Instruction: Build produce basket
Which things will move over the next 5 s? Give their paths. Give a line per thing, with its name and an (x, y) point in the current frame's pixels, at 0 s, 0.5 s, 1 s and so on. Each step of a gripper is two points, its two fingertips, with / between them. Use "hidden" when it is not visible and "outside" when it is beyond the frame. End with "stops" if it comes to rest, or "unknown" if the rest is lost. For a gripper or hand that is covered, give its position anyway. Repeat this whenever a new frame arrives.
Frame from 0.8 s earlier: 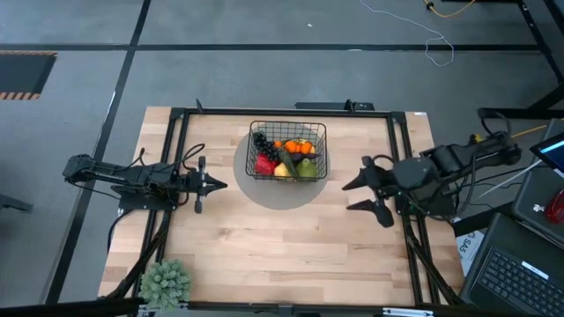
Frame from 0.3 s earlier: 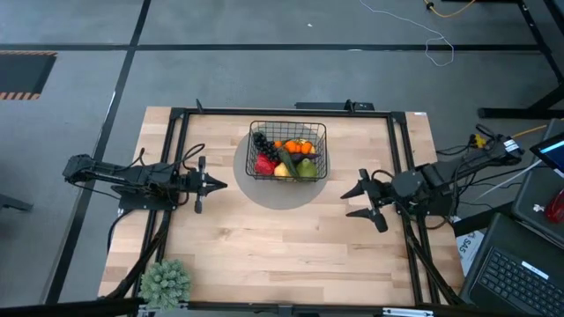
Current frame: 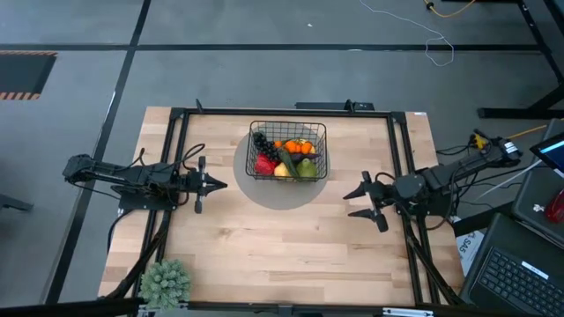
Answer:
robot's right gripper: (348, 215)/(344, 200) (357, 220)/(350, 206) (360, 213)/(354, 198) stops

